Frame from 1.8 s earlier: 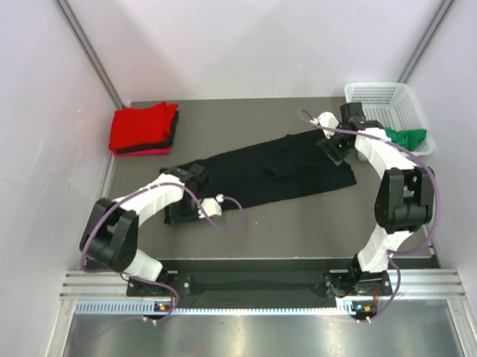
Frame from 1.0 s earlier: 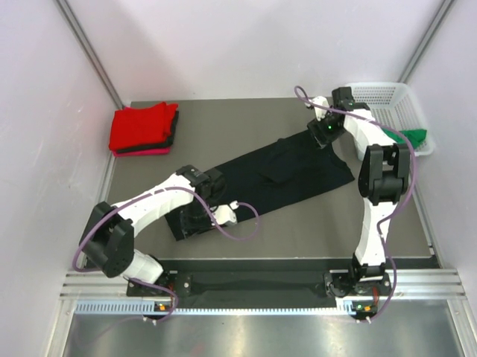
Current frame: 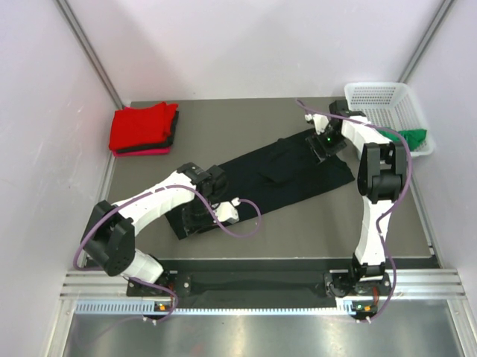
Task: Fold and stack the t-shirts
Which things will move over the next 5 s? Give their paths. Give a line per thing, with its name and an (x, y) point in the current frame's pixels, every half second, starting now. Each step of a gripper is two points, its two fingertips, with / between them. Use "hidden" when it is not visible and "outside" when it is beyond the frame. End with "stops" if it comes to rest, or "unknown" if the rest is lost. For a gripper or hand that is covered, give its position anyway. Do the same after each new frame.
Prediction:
black t-shirt: (262, 180) (262, 180) (263, 180) (262, 183) (261, 187) (260, 190) (260, 190) (260, 190) (260, 190) (256, 189) (248, 187)
robot's left gripper: (190, 235)/(190, 235) (190, 235)/(190, 235) (199, 234)/(199, 234) (229, 250)/(229, 250) (262, 263)/(261, 264) (269, 180)/(272, 190) (252, 137)/(259, 139) (247, 138)/(252, 136) (257, 140)/(260, 140) (254, 140)/(254, 140) (239, 137)/(239, 137)
robot's right gripper: (318, 163)/(331, 155) (320, 163)/(332, 156) (319, 157)/(328, 152) (305, 140)/(314, 132) (288, 128)/(298, 119) (313, 109)/(331, 100) (314, 158)/(329, 147) (326, 164)/(341, 150) (330, 167)/(346, 153) (330, 169)/(345, 155) (324, 165)/(339, 152)

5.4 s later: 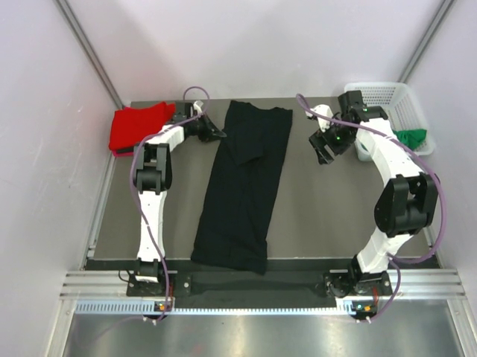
robot's left gripper: (225, 136)/(225, 136) (216, 133)/(216, 133) (209, 134)/(213, 130) (180, 146)/(187, 141) (188, 184)/(195, 179) (185, 185)/(193, 181) (184, 185)/(192, 181) (184, 184)/(192, 180) (188, 194)/(197, 188) (191, 223)/(199, 216) (198, 243)/(205, 238)
robot's right gripper: (321, 162)/(335, 150) (318, 159)/(332, 146) (316, 159)/(330, 147) (294, 193)/(307, 193) (277, 159)/(288, 160) (262, 148)/(270, 150) (267, 151)/(268, 151) (277, 143)/(277, 143) (279, 149)/(289, 149) (274, 227)/(282, 231) (264, 246)/(272, 250)

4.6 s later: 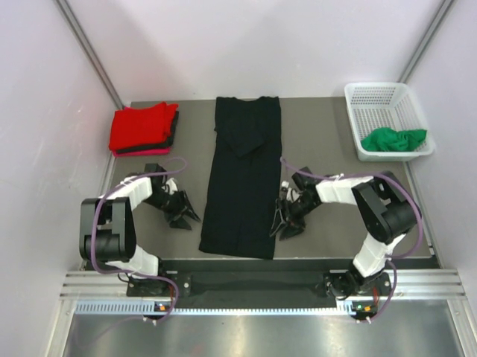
black t-shirt: (244, 178) (244, 178) (244, 178) (245, 170) (247, 156) (247, 148) stops
robot's left gripper: (192, 228)/(200, 221) (198, 244)/(206, 239) (203, 242)/(205, 241) (205, 232)/(205, 232) (209, 188)/(209, 188) (212, 159)/(212, 159) (214, 150)/(214, 150) (215, 146)/(217, 145) (198, 161)/(210, 157) (207, 188)/(219, 179) (212, 188)/(220, 181)
robot's right gripper: (271, 234)/(280, 238) (264, 246)/(272, 250) (265, 248)/(272, 251) (277, 243)/(278, 243) (279, 196)/(280, 196) (279, 164)/(279, 164) (277, 154)/(277, 154) (275, 149)/(280, 150) (287, 166)/(297, 169) (278, 190)/(288, 196) (274, 187)/(282, 192)

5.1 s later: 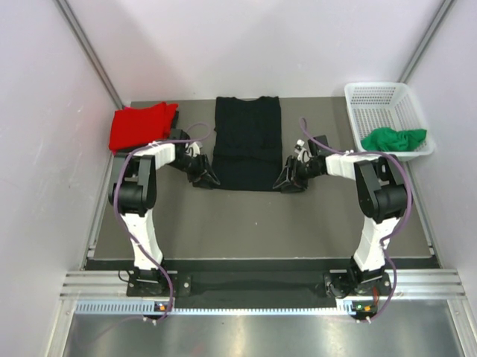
black t-shirt: (247, 144) (248, 144) (250, 138) (253, 141) (253, 152) (252, 152) (252, 147) stops
robot's left gripper: (214, 187)/(219, 183) (219, 187)/(219, 187) (219, 173)/(219, 173) (218, 164)/(218, 164) (211, 173)/(211, 173) (213, 158)/(213, 158) (216, 123)/(220, 122) (200, 126)/(213, 122) (212, 147)/(222, 140) (217, 147)/(226, 140) (229, 149)/(235, 143)
robot's right gripper: (274, 187)/(281, 191) (277, 190)/(277, 190) (287, 173)/(287, 173) (294, 163)/(294, 163) (298, 177)/(298, 177) (294, 163)/(294, 163) (285, 114)/(287, 114) (284, 119)/(294, 119) (275, 139)/(283, 140) (272, 141)/(282, 141) (270, 144)/(282, 143)

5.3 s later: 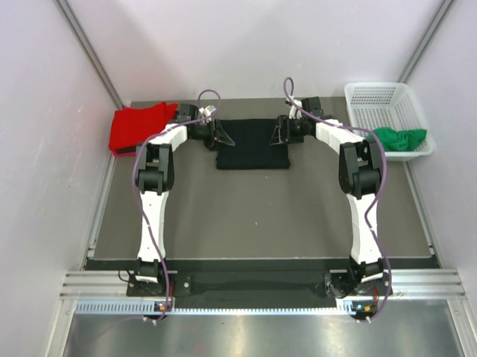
black t-shirt: (253, 144) (248, 143) (222, 138) (193, 128) (167, 115) (156, 107) (157, 102) (152, 104) (149, 111) (147, 116) (145, 117)
robot's left gripper: (231, 149)/(235, 145) (231, 146)/(231, 146) (202, 130)/(202, 130) (180, 117)/(180, 117) (151, 95)/(151, 95) (134, 92)/(134, 92) (137, 83)/(137, 83) (131, 84)/(131, 84) (127, 103)/(127, 103) (117, 106)/(117, 106) (109, 101)/(128, 109)
robot's right gripper: (270, 144)/(283, 143) (274, 144)/(286, 142) (279, 137)/(292, 135) (278, 137)/(290, 135) (274, 140)/(287, 138) (271, 143)/(284, 140) (271, 143)/(284, 140) (269, 146)/(281, 142) (269, 148)/(282, 144) stops

